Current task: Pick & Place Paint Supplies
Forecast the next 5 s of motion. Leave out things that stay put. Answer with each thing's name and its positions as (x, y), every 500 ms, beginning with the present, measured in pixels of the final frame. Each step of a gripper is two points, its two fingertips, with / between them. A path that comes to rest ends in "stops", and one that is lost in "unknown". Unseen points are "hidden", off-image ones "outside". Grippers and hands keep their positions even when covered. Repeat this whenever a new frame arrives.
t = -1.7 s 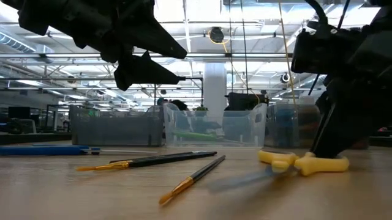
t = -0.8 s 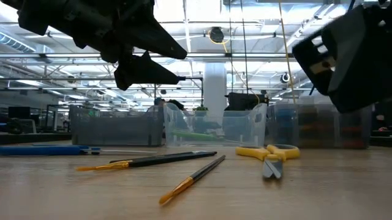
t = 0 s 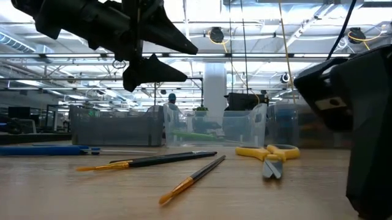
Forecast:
black paintbrush with silver ferrule: hidden hidden hidden (236, 87) (245, 74) (245, 79) (238, 80) (234, 77) (232, 73) (215, 62) (158, 78)
black paintbrush with gold ferrule: (193, 178) (195, 176) (197, 173) (200, 170) stops
robot's left gripper: (188, 77)/(197, 50) (188, 77)/(197, 50) (188, 77)/(197, 50) (188, 77)/(197, 50) (189, 75)/(199, 43) (187, 74)/(195, 36) (197, 75)/(203, 22) (219, 101)/(236, 54) (224, 89)/(228, 78) (208, 44)/(209, 41) (139, 45)/(140, 44)
robot's right gripper: outside outside outside (308, 99)/(308, 99) (307, 85)/(307, 85) (305, 89)/(305, 89) (293, 90)/(293, 90) (290, 87)/(290, 87) (290, 87)/(290, 87) (289, 83)/(284, 82) outside

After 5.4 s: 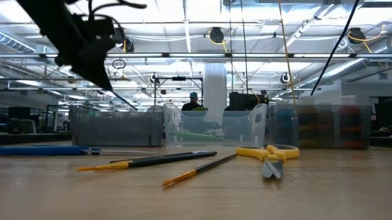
yellow scissors: (269, 159) (269, 159) (269, 159) (269, 159) (276, 159) (294, 160) (307, 159) (311, 158) (311, 158) (303, 159) (300, 158)
black paintbrush with silver ferrule: (111, 92) (126, 131) (126, 138) (126, 138) (126, 138) hidden hidden hidden hidden hidden hidden
black paintbrush with gold ferrule: (200, 170) (200, 170) (200, 170) (200, 170) (191, 168) (171, 164) (158, 162) stops
robot's left gripper: (112, 89)/(112, 89) (112, 104)/(120, 104) (125, 84)/(137, 74) (142, 55)/(150, 30) (147, 82)/(156, 59) stops
robot's right gripper: outside outside outside (284, 90)/(257, 99) (301, 160)/(288, 156) (327, 136)/(300, 148) (347, 164)/(323, 168) (313, 115)/(288, 124) (318, 139)/(281, 126) (312, 178)/(276, 165) (286, 179)/(277, 176)

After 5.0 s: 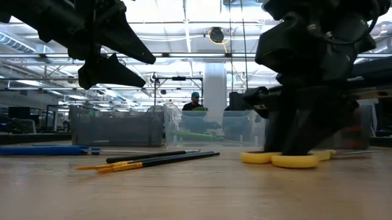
yellow scissors: (300, 158) (279, 105) (254, 28) (228, 60) (202, 92) (199, 108) (202, 120) (205, 132) stops
black paintbrush with gold ferrule: (158, 162) (158, 162) (158, 162) (158, 162) (158, 162) (158, 162) (158, 162) (158, 162) (158, 162) (187, 167) (304, 199)
black paintbrush with gold ferrule: (147, 162) (147, 162) (147, 162) (147, 162) (147, 162) (147, 162) (147, 162) (147, 162) (147, 162) (159, 165) (201, 179)
black paintbrush with gold ferrule: (151, 160) (151, 160) (151, 160) (151, 160) (151, 160) (151, 160) (151, 160) (151, 160) (151, 160) (165, 160) (182, 162)
robot's left gripper: (147, 83)/(156, 60) (147, 83)/(156, 60) (148, 83)/(157, 60) (161, 60)/(169, 38) (165, 58)/(174, 41) (170, 63)/(180, 48) (171, 62)/(180, 47) (172, 65)/(180, 46) (174, 110)/(182, 89) (167, 147)/(182, 148) (166, 156)/(182, 159)
robot's right gripper: (286, 179)/(277, 176) (246, 99)/(240, 101) outside/(213, 6) (184, 18)/(185, 22) (185, 88)/(187, 89) (190, 115)/(193, 116) (188, 112)/(196, 114) (187, 46)/(188, 54) outside/(213, 7) (216, 6)/(208, 20) (216, 7)/(209, 21)

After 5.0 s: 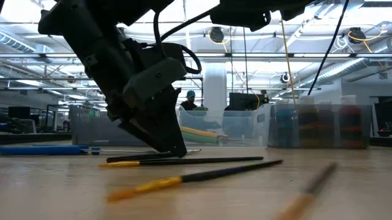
black paintbrush with gold ferrule: (304, 199) hidden hidden hidden hidden hidden hidden hidden hidden (356, 2) hidden
black paintbrush with gold ferrule: (194, 178) (296, 198) hidden (285, 178) (261, 171) (255, 169) stops
black paintbrush with gold ferrule: (181, 162) (187, 164) (190, 169) (192, 171) (192, 171) stops
robot's left gripper: (166, 156)/(182, 159) (173, 155)/(185, 156) (176, 153)/(189, 154) (178, 153)/(191, 154) (178, 154)/(191, 154) (178, 153)/(192, 154) (179, 153)/(194, 151) (180, 153)/(196, 150) (182, 150)/(197, 148) (244, 71)/(258, 57) outside
robot's right gripper: (216, 7)/(208, 20) outside outside outside outside outside outside outside outside outside outside

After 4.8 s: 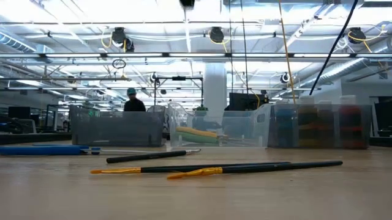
black paintbrush with gold ferrule: hidden (309, 6) (274, 10) (262, 14) (256, 19) (253, 21) (239, 27) (176, 42) (133, 78) hidden hidden
robot's left gripper: outside outside (206, 10)/outside (242, 26)/(250, 8) (249, 21)/(259, 2) (252, 19)/(257, 9) (253, 14)/(254, 12) (184, 44)/(184, 43) (129, 86)/(129, 86) (123, 102)/(125, 103) (128, 92)/(132, 95)

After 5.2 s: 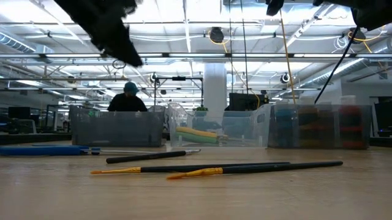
black fine-tip paintbrush: (153, 156) (153, 156) (153, 156) (153, 156) (153, 156) (162, 158) (181, 163) (189, 164) stops
robot's left gripper: (139, 68)/(143, 67) (128, 39)/(126, 28) (58, 114)/(41, 105) (51, 155)/(30, 161) (49, 163)/(43, 166) (52, 150)/(45, 153) (54, 116)/(53, 116) (60, 126)/(54, 126) (90, 103)/(88, 103) (112, 89)/(110, 89) (127, 82)/(125, 81)
robot's right gripper: outside outside (150, 46)/(155, 51) (151, 39)/(156, 45) (151, 39)/(157, 45) (151, 39)/(156, 45) (154, 26)/(159, 34) (121, 70)/(125, 79) (67, 126)/(67, 126) (65, 127)/(65, 127) (97, 161)/(97, 161)

